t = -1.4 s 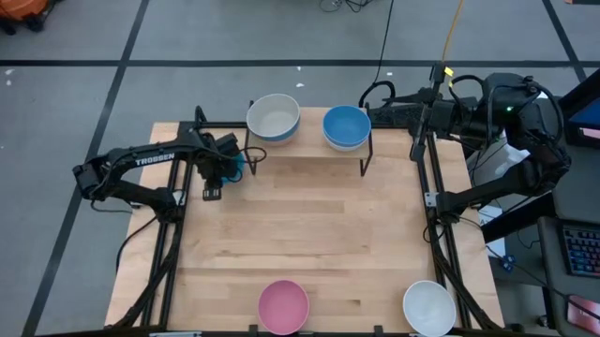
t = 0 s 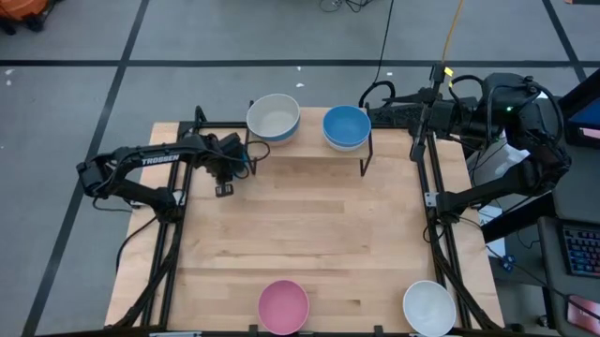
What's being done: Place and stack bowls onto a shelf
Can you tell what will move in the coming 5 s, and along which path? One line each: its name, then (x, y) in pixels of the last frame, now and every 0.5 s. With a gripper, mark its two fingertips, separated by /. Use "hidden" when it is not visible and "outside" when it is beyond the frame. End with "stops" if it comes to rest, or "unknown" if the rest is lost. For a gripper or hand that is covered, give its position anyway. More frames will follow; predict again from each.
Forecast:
teal bowl: (231, 160) (223, 131) (216, 102) (208, 73) (246, 96) (271, 114) (272, 117) stops
robot's left gripper: (231, 176)/(231, 179) (224, 172)/(224, 173) (213, 136)/(214, 137) (217, 95)/(218, 97) (260, 112)/(260, 114) (270, 131)/(270, 133) (272, 128)/(273, 135) (271, 126)/(273, 135) (269, 124)/(270, 134) (268, 123)/(269, 133) (273, 125)/(274, 135)

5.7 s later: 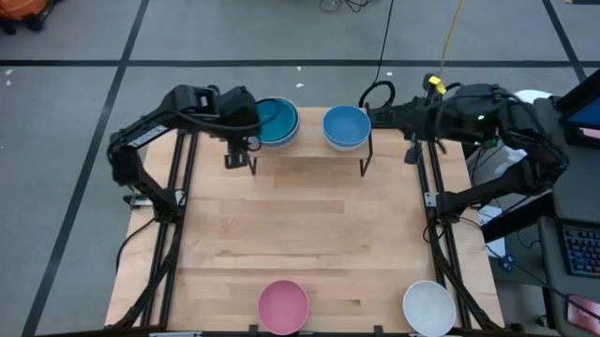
pink bowl: (283, 306) (283, 306) (283, 306) (283, 306) (283, 306) (283, 306) (283, 306) (285, 305) (290, 306) (302, 271) (317, 210)
robot's left gripper: (250, 134)/(251, 144) (238, 138)/(239, 149) (218, 169)/(220, 179) (221, 191)/(223, 201) (220, 203)/(220, 213) (218, 210)/(217, 220) (216, 214)/(215, 224) (217, 216)/(215, 227) (217, 217)/(216, 227) (217, 217)/(216, 227) (221, 209)/(220, 219)
robot's right gripper: (382, 118)/(384, 110) (358, 166)/(357, 159) (332, 210)/(332, 202) (310, 229)/(310, 222) (290, 259)/(290, 252) (288, 274)/(289, 267) (287, 283)/(287, 278) (289, 284)/(290, 279) (287, 285)/(287, 284) (297, 260)/(297, 260) (325, 183)/(325, 183)

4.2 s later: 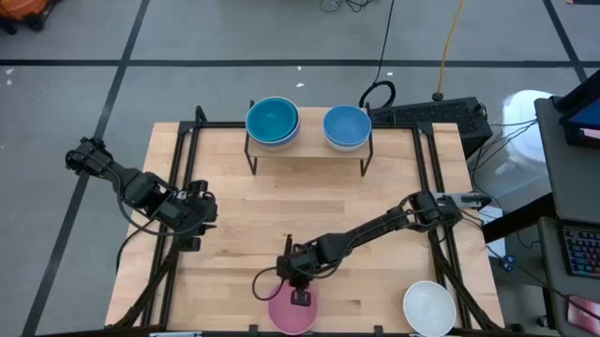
pink bowl: (292, 307) (308, 247) (323, 186) (337, 137) (344, 132) (350, 127) stops
robot's left gripper: (217, 217)/(216, 227) (217, 217)/(216, 227) (222, 203)/(223, 214) (225, 190)/(229, 199) (227, 184)/(231, 193) stops
robot's right gripper: (289, 285)/(289, 285) (308, 227)/(308, 227) (335, 154)/(335, 154) (346, 109)/(346, 109) (358, 103)/(358, 103) (359, 107)/(359, 107) (354, 110)/(355, 109) (349, 108)/(352, 102) (343, 86)/(348, 76) (340, 101)/(343, 92) (350, 100)/(353, 90)

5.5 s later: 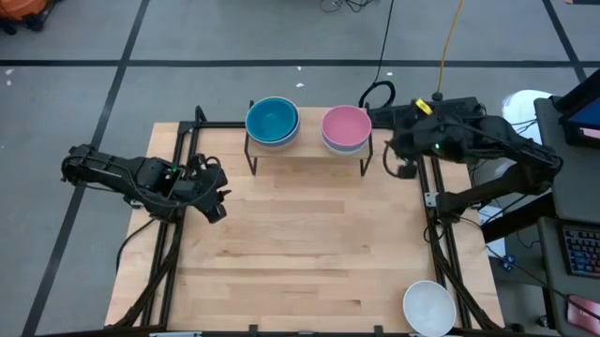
white bowl: (429, 308) (429, 308) (429, 308) (429, 308) (429, 308) (429, 308) (429, 308) (429, 308) (426, 305) (412, 288) (392, 256)
robot's left gripper: (228, 182)/(231, 191) (262, 197)/(264, 207) (311, 226)/(312, 236) (339, 242)/(339, 253) (340, 238)/(341, 249) (337, 238)/(338, 249) (336, 240)/(336, 251) (335, 240)/(336, 251) (331, 243)/(332, 254) (301, 221)/(303, 231) (271, 194)/(275, 204)
robot's right gripper: (385, 139)/(388, 128) (406, 187)/(405, 177) (414, 194)/(412, 185) (426, 209)/(423, 200) (434, 240)/(431, 233) (429, 266)/(426, 259) (423, 283)/(420, 276) (421, 286)/(418, 279) (416, 285)/(415, 284) (399, 268)/(399, 268) (385, 231)/(385, 231)

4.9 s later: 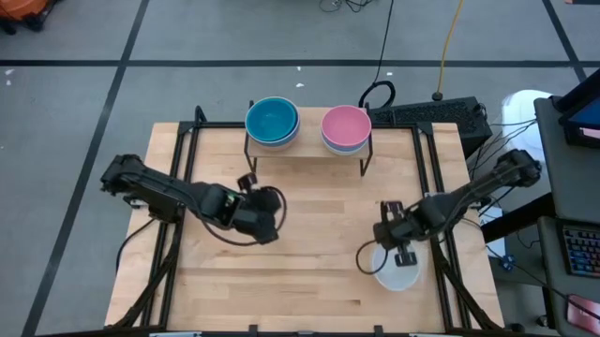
white bowl: (397, 265) (375, 219) (356, 174) (347, 139) (347, 127) stops
robot's left gripper: (276, 199)/(280, 209) (256, 187)/(261, 197) stops
robot's right gripper: (387, 240)/(387, 240) (372, 193)/(372, 193) (360, 145)/(360, 145) (353, 109)/(353, 109) (356, 101)/(356, 101) (355, 103)/(355, 103) (350, 101)/(352, 95) (350, 103)/(353, 93) (346, 71)/(351, 61) (338, 85)/(342, 76) (334, 95)/(337, 86)

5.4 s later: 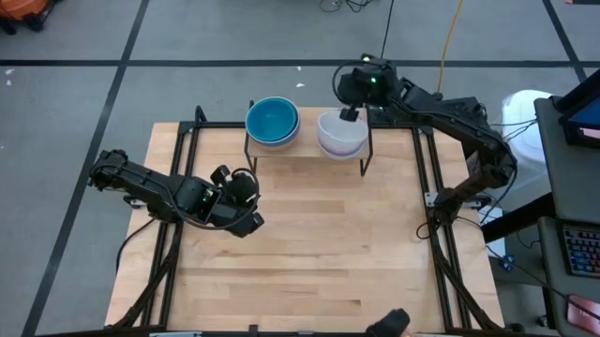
pink bowl: (341, 130) (339, 130) (338, 130) (338, 129) (337, 128) (336, 126) (335, 122) (334, 118) stops
white bowl: (342, 128) (341, 128) (341, 127) (340, 125) (339, 124) (338, 122) (338, 118) stops
blue bowl: (340, 133) (338, 133) (337, 133) (337, 132) (336, 130) (335, 129) (334, 125) stops
cream bowl: (340, 138) (338, 138) (337, 138) (337, 136) (336, 135) (335, 134) (334, 130) stops
robot's right gripper: (338, 85)/(342, 76) (338, 108)/(340, 100) (351, 174)/(349, 167) (339, 186)/(337, 179) (345, 180)/(343, 173) (350, 131)/(351, 123) (346, 133)/(347, 125) (344, 127)/(345, 119) (356, 118)/(358, 110) (353, 122)/(355, 114) (353, 127)/(354, 119)

